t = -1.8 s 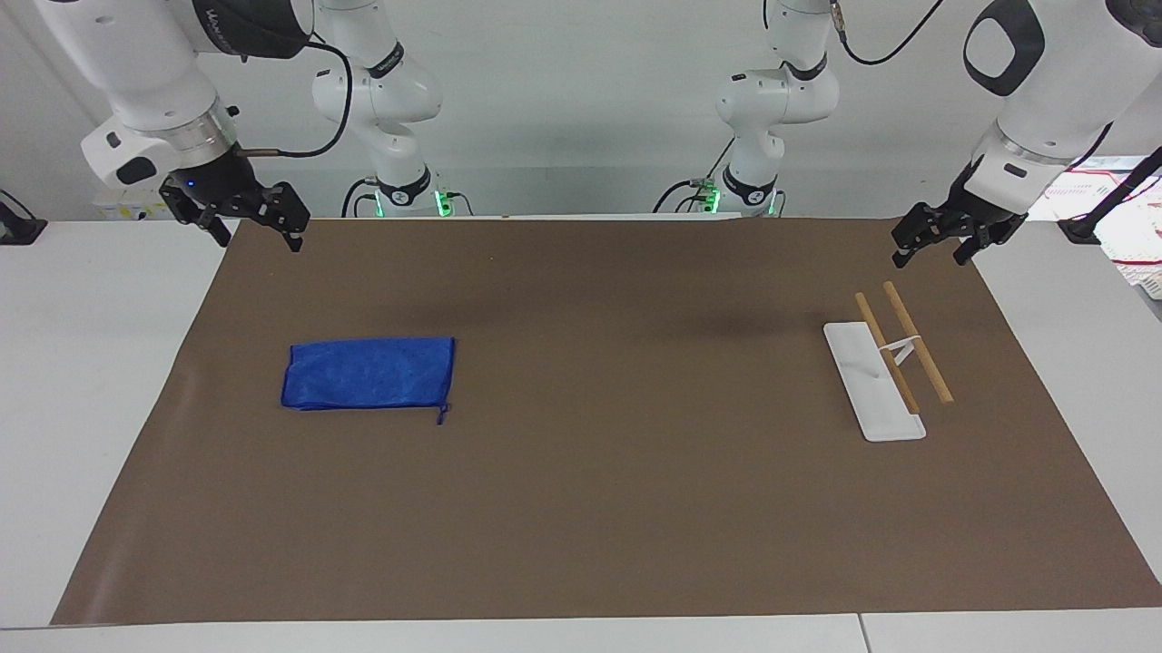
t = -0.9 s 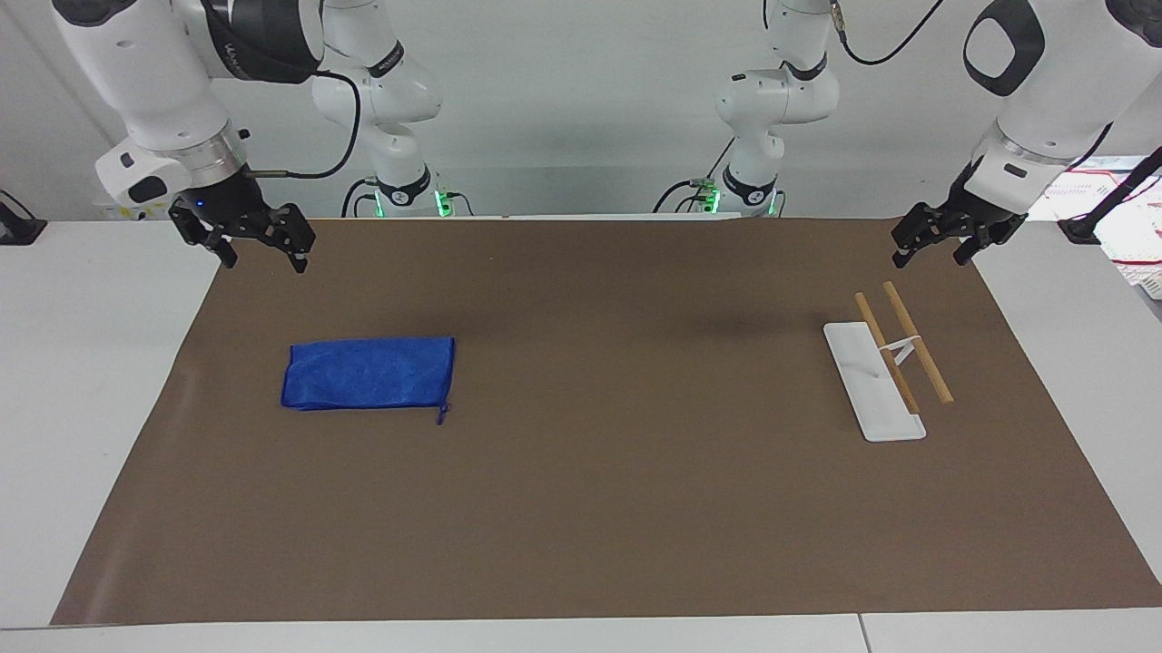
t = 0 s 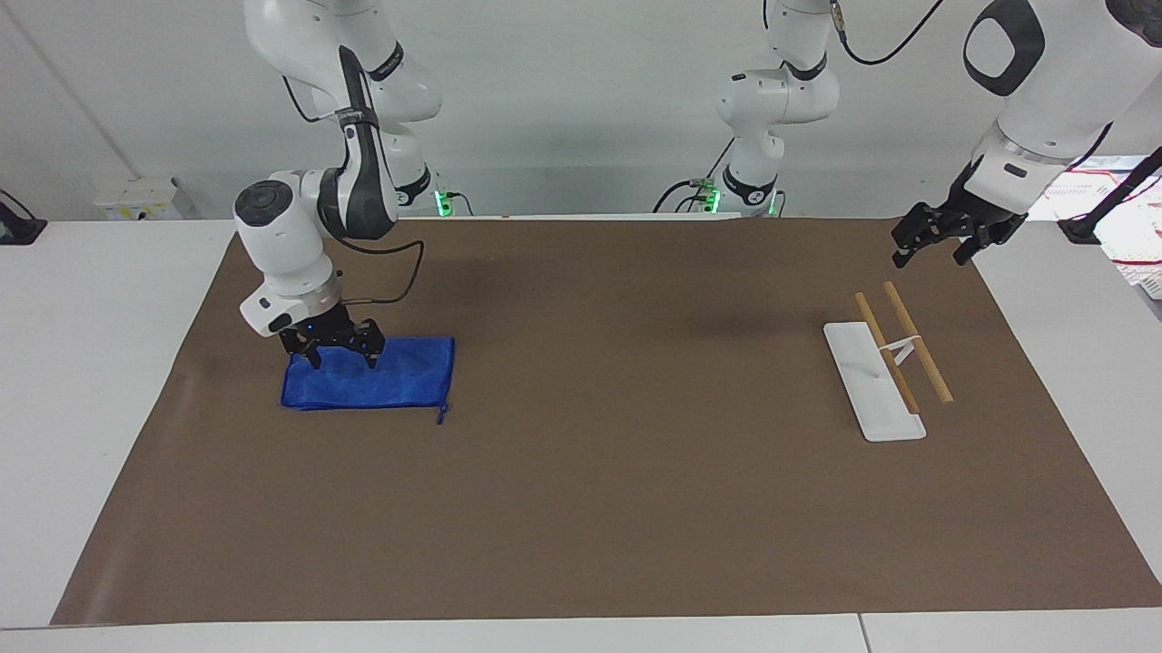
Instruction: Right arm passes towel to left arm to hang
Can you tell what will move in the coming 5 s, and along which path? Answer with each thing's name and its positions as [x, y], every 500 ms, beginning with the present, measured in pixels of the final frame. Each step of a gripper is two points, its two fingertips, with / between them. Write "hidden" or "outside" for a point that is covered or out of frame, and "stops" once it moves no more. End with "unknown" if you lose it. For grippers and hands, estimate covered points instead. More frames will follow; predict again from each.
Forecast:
blue towel: [369, 372] [369, 372] [369, 372] [378, 372] [378, 366] [445, 337] [570, 328] [635, 317] [692, 308] stops
robot's left gripper: [901, 263]/[957, 260] [901, 263]/[957, 260] [901, 263]/[957, 260] [901, 263]/[957, 260] [900, 263]/[957, 260] [895, 265]/[952, 261] [834, 284]/[880, 272] [754, 306]/[776, 276] [759, 323]/[750, 281] [731, 337]/[721, 299] [726, 325]/[725, 323]
robot's right gripper: [319, 367]/[371, 366] [318, 373]/[366, 373] [323, 377]/[368, 377] [346, 379]/[357, 379] [350, 363]/[357, 363] [417, 327]/[424, 327] [559, 319]/[564, 320] [659, 305]/[663, 307] [680, 300]/[685, 301] stops

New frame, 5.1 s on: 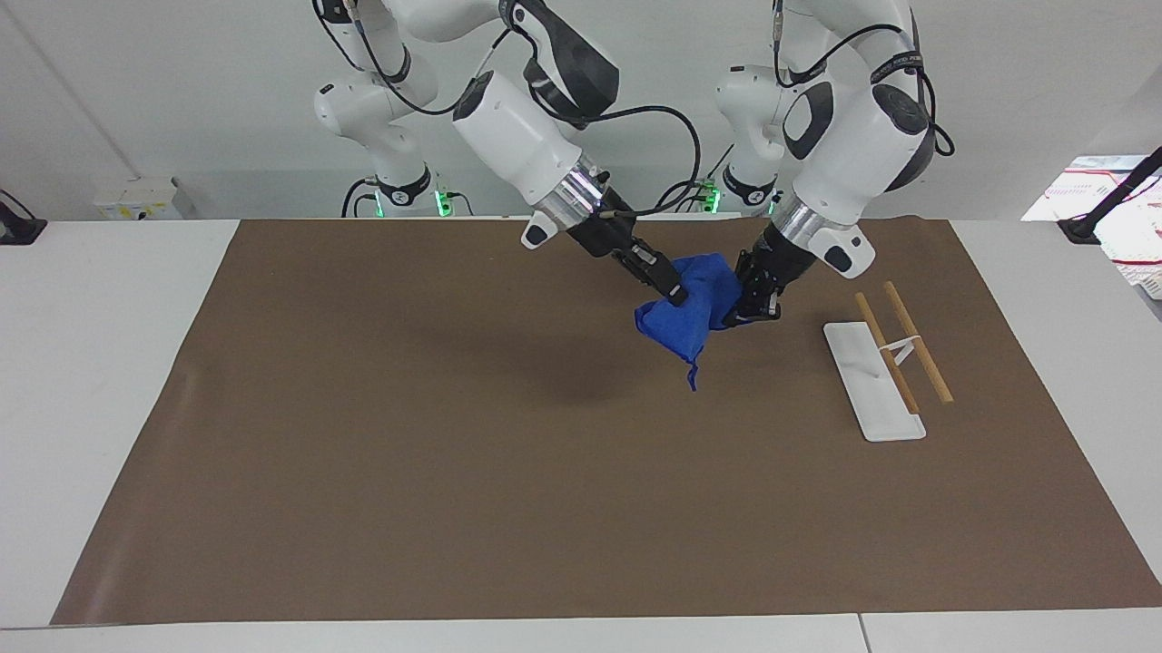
blue towel: [690, 305] [699, 341] [741, 356] [840, 362] [893, 367] [929, 368] [923, 373] [909, 377] [903, 372] stops
robot's left gripper: [727, 325]/[727, 324] [734, 329]/[734, 328] [785, 340]/[785, 339] [871, 346]/[871, 345] [944, 347]/[944, 346] [1019, 343]/[1018, 342] [1004, 346]/[1003, 345] [955, 330]/[955, 329] [941, 321]/[942, 320] [931, 323]/[934, 318] [926, 333]/[947, 303]
robot's right gripper: [680, 300]/[684, 302] [650, 314]/[669, 321] [502, 373]/[549, 378] [362, 342]/[416, 347] [259, 266]/[321, 274] [251, 248]/[314, 258] stops

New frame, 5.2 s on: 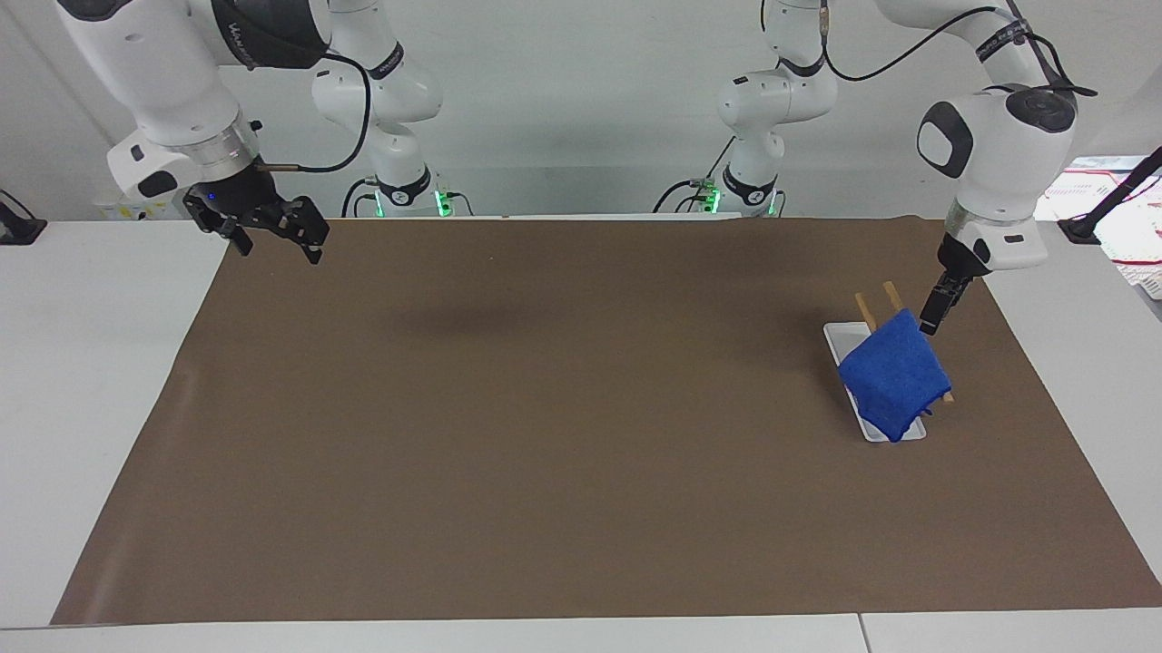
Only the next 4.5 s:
robot's left gripper: [929, 331]/[951, 300] [884, 329]/[925, 309] [849, 299]/[902, 289] [881, 274]/[938, 270] [897, 270]/[954, 268] [894, 270]/[952, 268] [896, 272]/[955, 271] [900, 273]/[961, 276] stops

